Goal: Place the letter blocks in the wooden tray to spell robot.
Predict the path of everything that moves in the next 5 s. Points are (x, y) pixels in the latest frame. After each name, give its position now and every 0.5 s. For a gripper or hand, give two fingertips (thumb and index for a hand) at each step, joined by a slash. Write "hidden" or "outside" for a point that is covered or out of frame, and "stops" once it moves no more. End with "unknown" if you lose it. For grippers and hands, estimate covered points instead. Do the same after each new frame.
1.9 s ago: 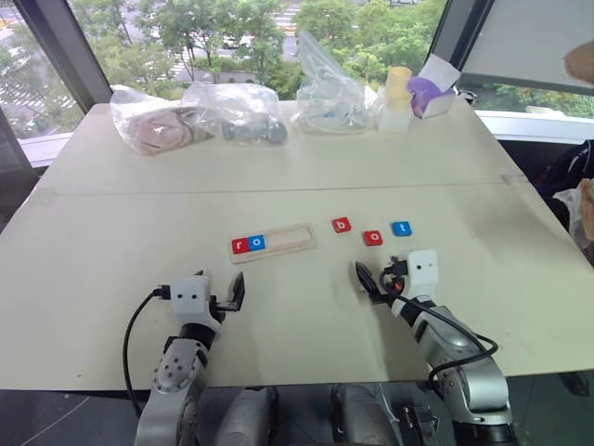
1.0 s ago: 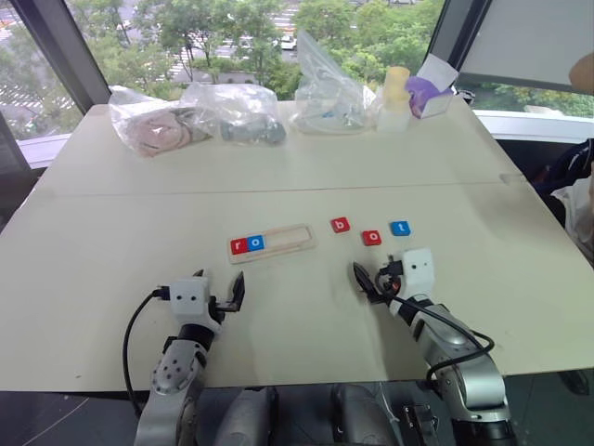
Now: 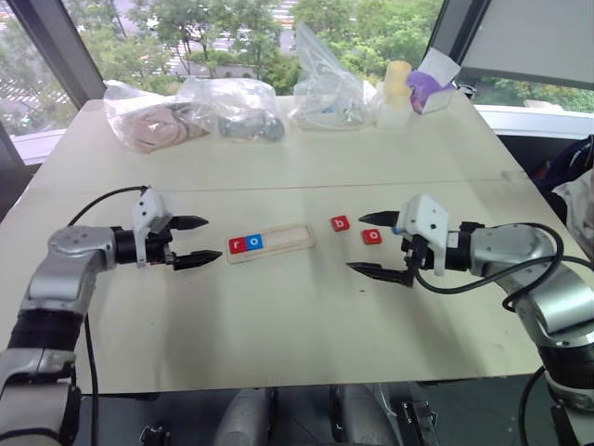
wooden tray: (269, 242) (269, 242) (269, 241) (268, 241) (270, 250) (293, 278) (307, 291) (305, 292) (292, 295) stops
red letter r block: (237, 245) (237, 245) (235, 244) (235, 243) (237, 251) (259, 275) (270, 289) (269, 290) (255, 294) stops
blue letter o block: (252, 242) (252, 242) (252, 241) (251, 241) (254, 248) (276, 274) (288, 288) (287, 289) (273, 292) stops
red letter b block: (339, 223) (339, 223) (337, 222) (336, 222) (336, 222) (339, 223) (340, 223) (337, 222) (322, 222) (320, 222) (315, 224)
blue letter t block: (398, 227) hidden hidden hidden hidden hidden hidden hidden hidden hidden (377, 221)
left gripper: (209, 222)/(223, 254) (232, 228)/(240, 259) (236, 231)/(243, 263) (235, 233)/(241, 263) (237, 240)/(241, 270) (259, 262)/(262, 296) (271, 274)/(273, 311) (270, 272)/(272, 312) (215, 283)/(221, 325) (207, 262)/(220, 302) (216, 251)/(231, 291)
right gripper: (346, 264)/(358, 219) (342, 271)/(355, 225) (340, 272)/(355, 225) (340, 271)/(355, 224) (340, 270)/(355, 223) (338, 270)/(352, 224) (335, 273)/(349, 225) (328, 270)/(344, 223) (311, 236)/(330, 212) (300, 232)/(313, 210) (305, 231)/(314, 216)
human hand: outside outside (590, 148)/(592, 152) (588, 147)/(592, 147) (583, 147)/(592, 142) (583, 153)/(591, 145) (574, 154)/(586, 151) (572, 147)/(584, 144) (551, 137)/(567, 142) stops

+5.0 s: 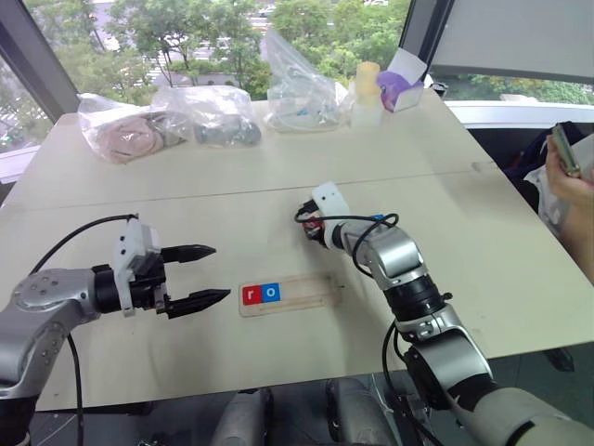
red letter b block: (315, 224) (352, 241) (365, 258) (378, 275) (380, 279) (376, 279) (350, 279) (312, 284) (300, 287) stops
blue letter t block: (377, 221) hidden hidden (390, 223) stops
left gripper: (216, 251)/(231, 291) (232, 258)/(243, 302) (237, 259)/(248, 302) (243, 259)/(253, 302) (244, 260)/(255, 303) (245, 261)/(257, 305) (245, 264)/(258, 308) stops
right gripper: (305, 231)/(314, 216) (343, 249)/(350, 232) (357, 262)/(368, 247) (371, 275)/(385, 261) (377, 281)/(394, 257) (375, 287)/(380, 265) (350, 289)/(350, 269) (312, 295)/(313, 273) (299, 298)/(300, 276) (299, 308)/(297, 269) (292, 298)/(296, 257)
human hand: (550, 137)/(565, 142) (559, 138)/(573, 141) (567, 141)/(580, 142) (575, 143)/(587, 142) (577, 144)/(589, 142) (575, 143)/(587, 142) (575, 141)/(588, 140) (579, 141)/(590, 139) (578, 141)/(590, 138) (577, 143)/(589, 140) (571, 156)/(580, 151)

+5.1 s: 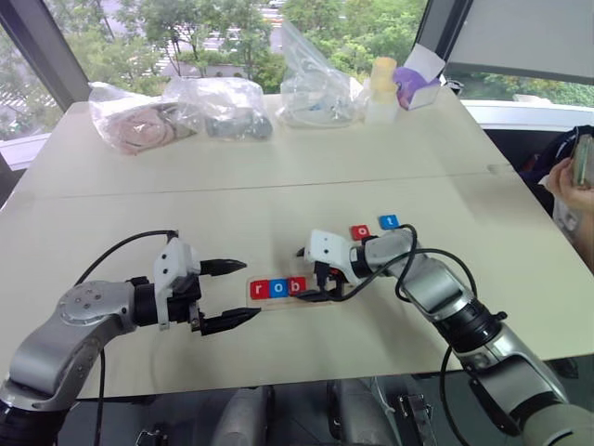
red letter o block: (361, 233) (361, 233) (361, 233) (359, 234) (363, 248) (377, 285) (376, 286) (376, 286) (364, 277) (321, 282) (319, 283)
right gripper: (291, 295)/(296, 255) (318, 259)/(335, 230) (337, 237)/(357, 215) (344, 239)/(359, 223) (355, 254)/(365, 240) (357, 292)/(375, 270) (385, 303)/(391, 262) (374, 301)/(372, 260) (360, 288)/(359, 267) (316, 294)/(316, 271) (313, 299)/(313, 269)
human hand: (570, 159)/(578, 154) (559, 175)/(564, 148) (555, 172)/(562, 141) (561, 155)/(572, 140) (570, 143)/(583, 140) (565, 161)/(575, 143) (564, 145)/(578, 142) (566, 144)/(580, 140) (568, 144)/(581, 140) stops

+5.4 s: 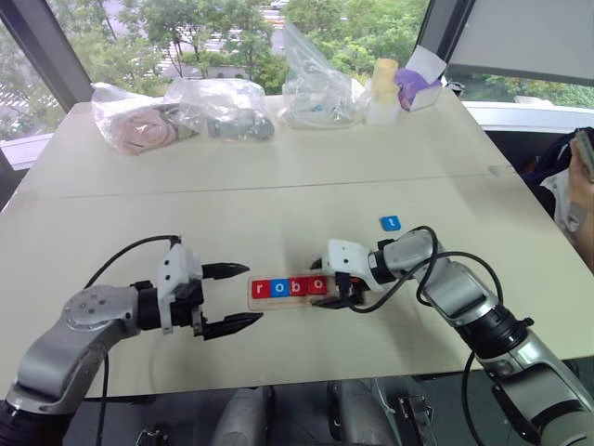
blue letter t block: (390, 223) hidden (390, 223) (389, 227) (393, 266) (396, 276) (396, 276) (381, 274) (348, 278) (335, 282) (331, 283)
left gripper: (250, 269)/(264, 314) (253, 262)/(267, 306) (259, 262)/(273, 306) (261, 260)/(275, 304) (263, 262)/(276, 307) (262, 259)/(275, 303) (262, 258)/(275, 302) (260, 259)/(273, 303) (262, 259)/(275, 304) stops
right gripper: (311, 304)/(310, 267) (325, 234)/(346, 202) (364, 222)/(384, 205) (378, 231)/(392, 219) (383, 268)/(397, 257) (395, 282)/(414, 258) (396, 295)/(398, 256) (381, 287)/(379, 262) (347, 288)/(347, 268) (334, 293)/(334, 272) (329, 294)/(329, 272)

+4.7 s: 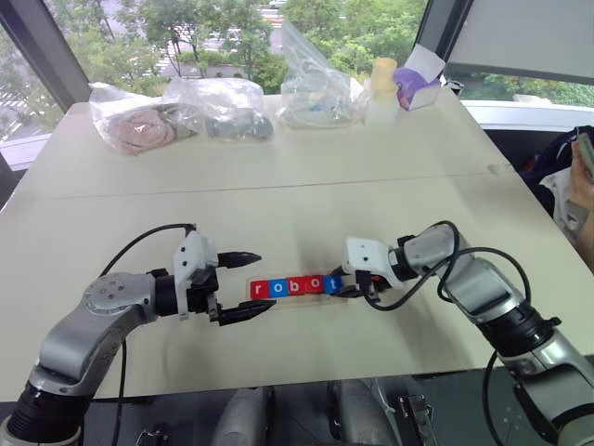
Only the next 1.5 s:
right gripper: (330, 295)/(330, 273) (329, 297)/(329, 267) (333, 296)/(332, 255) (337, 288)/(336, 248)

